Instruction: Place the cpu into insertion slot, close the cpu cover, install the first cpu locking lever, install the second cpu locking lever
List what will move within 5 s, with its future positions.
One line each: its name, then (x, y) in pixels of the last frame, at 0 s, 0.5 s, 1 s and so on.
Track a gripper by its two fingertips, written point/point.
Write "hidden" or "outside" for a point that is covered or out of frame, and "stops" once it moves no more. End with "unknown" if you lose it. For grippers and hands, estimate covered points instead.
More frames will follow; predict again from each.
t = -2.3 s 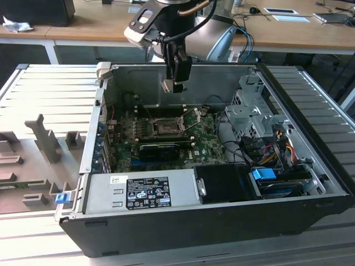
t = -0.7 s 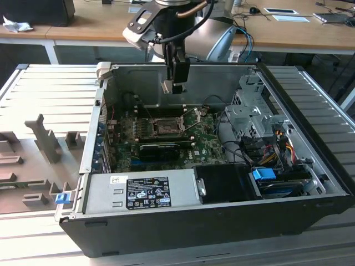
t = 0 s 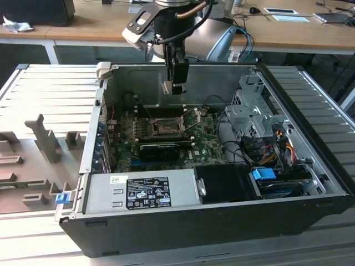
silver CPU chip: (174, 88) (174, 88) (174, 89) (174, 90) (174, 91) (174, 92) (174, 93) (173, 94) (173, 95) (173, 96) (173, 99)
gripper: (176, 97)/(172, 85) (176, 98)/(173, 86) (176, 98)/(173, 87) (176, 99)/(173, 87) (176, 100)/(173, 89) (175, 102)/(173, 90) (175, 104)/(173, 92) (175, 104)/(173, 92) (175, 105)/(173, 93) (175, 106)/(173, 94) (175, 108)/(172, 96)

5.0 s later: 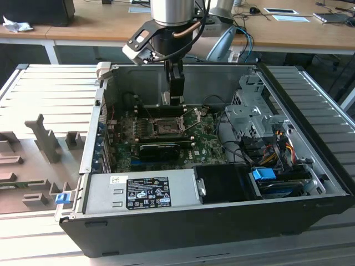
silver CPU chip: (173, 99) (173, 99) (173, 100) (173, 101) (172, 102) (172, 103) (172, 105) (172, 106) (172, 107) stops
gripper: (175, 108)/(172, 96) (175, 109)/(172, 97) (175, 110)/(172, 98) (175, 111)/(172, 99) (175, 112)/(172, 100) (175, 113)/(172, 101) (174, 114)/(172, 102) (174, 115)/(172, 103) (174, 116)/(172, 104) (174, 117)/(172, 105) (174, 120)/(172, 108)

